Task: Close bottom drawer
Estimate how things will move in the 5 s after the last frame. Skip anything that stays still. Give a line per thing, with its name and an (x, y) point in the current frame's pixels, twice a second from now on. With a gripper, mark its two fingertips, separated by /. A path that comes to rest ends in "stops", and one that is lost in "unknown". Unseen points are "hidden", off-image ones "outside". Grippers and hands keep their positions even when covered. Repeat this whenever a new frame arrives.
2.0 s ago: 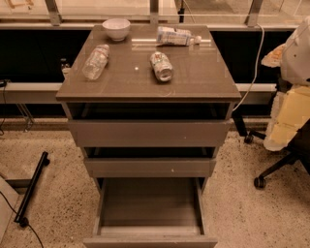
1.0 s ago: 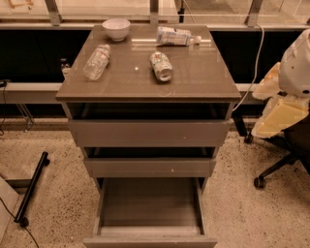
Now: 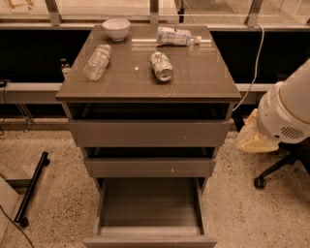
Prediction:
robot gripper with yellow fingers: (238, 147)/(237, 142) (235, 156)/(234, 151) (227, 166)/(227, 162) (219, 178)/(219, 173) (212, 192)/(212, 187) (205, 200)/(205, 196) (200, 206)/(200, 202) (197, 209)/(198, 205) (191, 212)/(192, 208) (187, 219)/(187, 215) (185, 224)/(185, 220)

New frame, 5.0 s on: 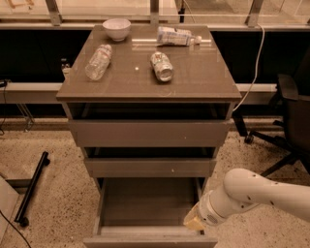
grey bottom drawer: (151, 213) (151, 213) (151, 213) (151, 213) (151, 213) (151, 213) (151, 213) (151, 213) (151, 213) (151, 207) (151, 203)
robot gripper with yellow fingers: (185, 224)/(185, 220) (184, 230)/(185, 226) (184, 235)/(185, 232) (184, 236)/(184, 233) (183, 239)/(184, 235) (184, 243)/(184, 239) (185, 246)/(185, 243) (184, 246)/(184, 245) (183, 246)/(184, 245) (184, 244)/(184, 241) (183, 240)/(184, 237)

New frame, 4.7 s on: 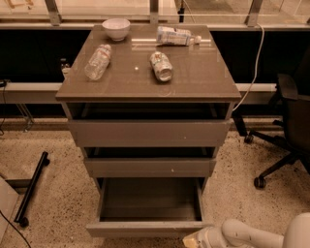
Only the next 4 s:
grey bottom drawer: (151, 203) (151, 203) (151, 200) (151, 195) (151, 191) (151, 187) (151, 183) (151, 179) (151, 175)
robot gripper with yellow fingers: (184, 242)/(185, 239) (183, 240)/(183, 237) (180, 232)/(181, 229) (176, 223)/(177, 220) (173, 217)/(174, 214) (172, 212)/(173, 209) (170, 207)/(171, 203) (166, 207)/(173, 197) (160, 216)/(181, 192)

